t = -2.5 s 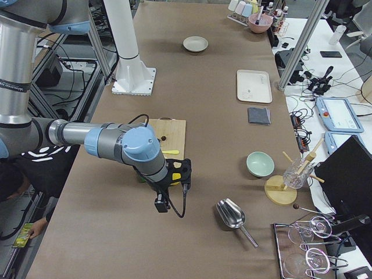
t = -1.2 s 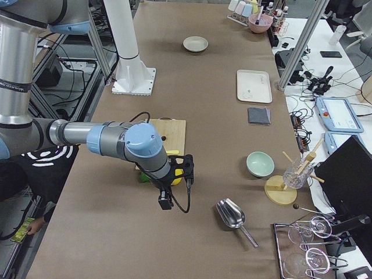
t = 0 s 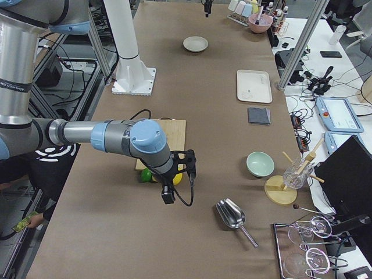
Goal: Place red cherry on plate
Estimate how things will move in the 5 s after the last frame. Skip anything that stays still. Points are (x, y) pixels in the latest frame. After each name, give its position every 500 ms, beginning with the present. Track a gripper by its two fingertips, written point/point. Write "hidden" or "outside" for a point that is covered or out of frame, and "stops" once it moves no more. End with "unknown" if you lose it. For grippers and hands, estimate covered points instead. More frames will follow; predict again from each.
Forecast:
round cream plate: (195, 44) (195, 44) (195, 44) (195, 44) (195, 44) (195, 44) (196, 45) (198, 48) (199, 50) (196, 62) (194, 75)
robot's left gripper: (209, 15)/(206, 18) (208, 23)/(205, 26) (204, 32)/(201, 35) (202, 35)/(199, 38) (202, 37)/(199, 40) (200, 40)/(199, 41) (200, 39)/(199, 39) (205, 28)/(205, 28) (205, 33)/(205, 33) (196, 56)/(196, 56) (196, 67)/(196, 67)

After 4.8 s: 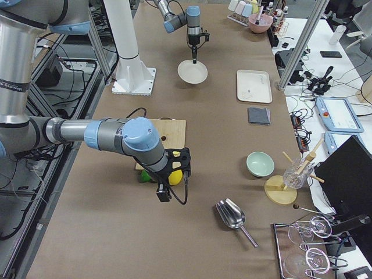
round cream plate: (192, 72) (196, 78) stops
robot's left gripper: (194, 63)/(194, 63) (198, 71)/(198, 71) (199, 73)/(199, 73) (201, 70)/(201, 72) (212, 53)/(212, 56) (220, 26)/(218, 28) (214, 6)/(212, 9) outside outside outside outside
robot's right gripper: (169, 174)/(169, 197) (165, 175)/(164, 198) (163, 176)/(163, 199) (163, 176)/(162, 199) (164, 175)/(162, 199) (164, 175)/(162, 199) (164, 176)/(161, 200) (164, 175)/(161, 199) (162, 175)/(159, 199) (155, 175)/(151, 200) (163, 174)/(160, 198)

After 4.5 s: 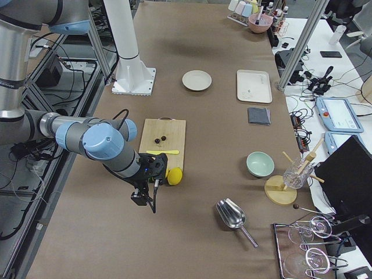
robot's right gripper: (155, 175)/(151, 200) (162, 174)/(160, 198) (188, 157)/(189, 178) (192, 128)/(192, 146) (182, 107)/(182, 121) (176, 108)/(176, 120) (171, 118)/(171, 130) (166, 127)/(166, 140) (164, 132)/(164, 144) (162, 134)/(162, 144) (162, 139)/(162, 142)

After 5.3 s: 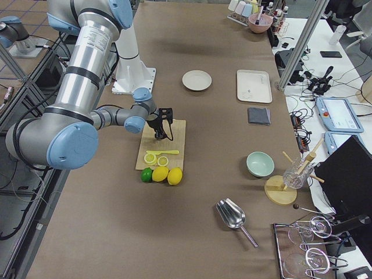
pair of dark red cherries: (161, 137) (169, 112) (179, 89) (194, 68) (196, 67) (195, 70) (195, 74) (195, 77) (195, 79) (196, 81) (197, 82)
robot's right gripper: (163, 137)/(163, 139) (168, 117)/(167, 119) (183, 86)/(182, 88) (197, 66)/(197, 68) (198, 66)/(198, 67) (201, 72)/(201, 73) (195, 75)/(195, 76) (195, 78)/(195, 79) (196, 80)/(196, 81) (197, 80)/(197, 82) (200, 75)/(200, 81)

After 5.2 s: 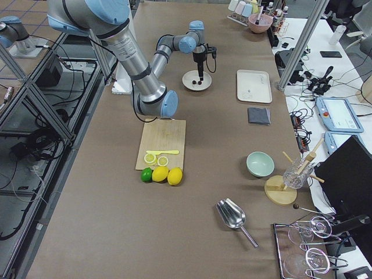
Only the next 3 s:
robot's right gripper: (201, 73)/(201, 81) (205, 84)/(207, 93) (203, 108)/(205, 119) (196, 125)/(198, 140) (194, 142)/(197, 159) (183, 162)/(187, 181) (191, 165)/(196, 183)

